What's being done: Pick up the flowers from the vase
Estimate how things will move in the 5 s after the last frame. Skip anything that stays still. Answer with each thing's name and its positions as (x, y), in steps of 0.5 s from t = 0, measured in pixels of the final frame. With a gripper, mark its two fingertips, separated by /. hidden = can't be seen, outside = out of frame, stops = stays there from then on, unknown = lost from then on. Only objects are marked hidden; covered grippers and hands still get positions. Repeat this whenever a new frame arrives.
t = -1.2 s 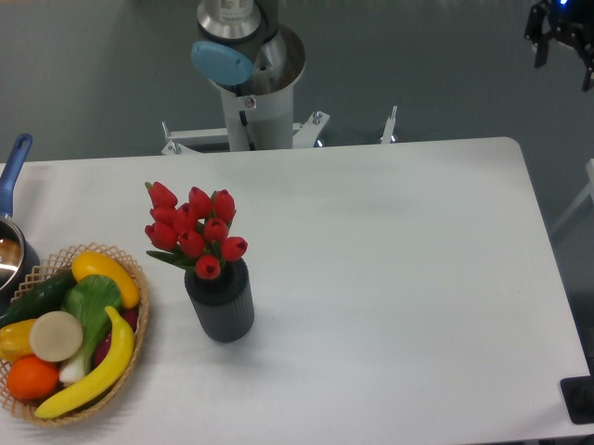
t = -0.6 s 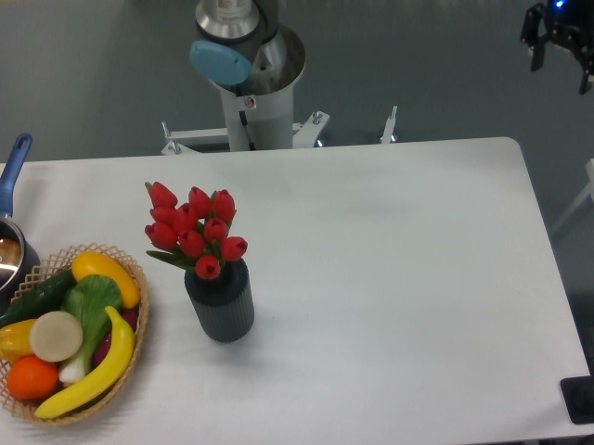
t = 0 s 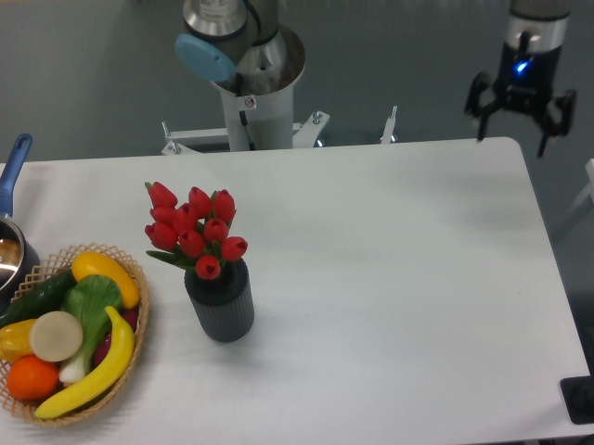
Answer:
gripper: (538, 152)/(482, 139) (461, 207)/(407, 189) (392, 232)/(342, 206) (324, 247)/(284, 215) (258, 256)/(227, 218) (231, 264)/(203, 223) (217, 269)/(189, 225) (222, 276)/(194, 232) (214, 274)/(187, 231) (202, 273)/(184, 242) (206, 271)/(191, 248)

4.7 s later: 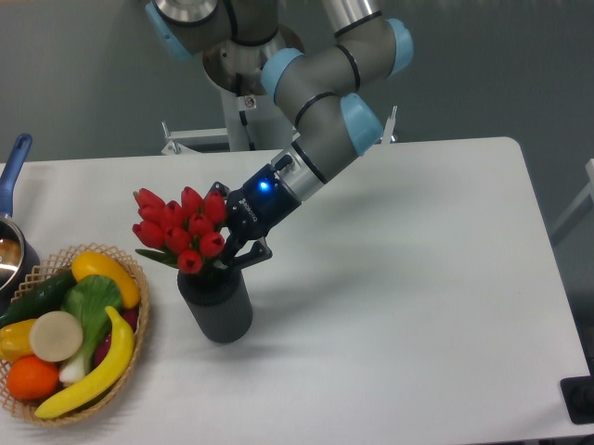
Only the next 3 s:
red tulip bouquet: (184, 234) (193, 236) (202, 237) (202, 223) (192, 202) (188, 178) (187, 156)
gripper: (204, 272)/(187, 244) (212, 271)/(198, 250) (219, 272)/(203, 251) (220, 263)/(202, 242) (213, 245)/(193, 224) (206, 223)/(185, 200) (207, 200)/(183, 178)

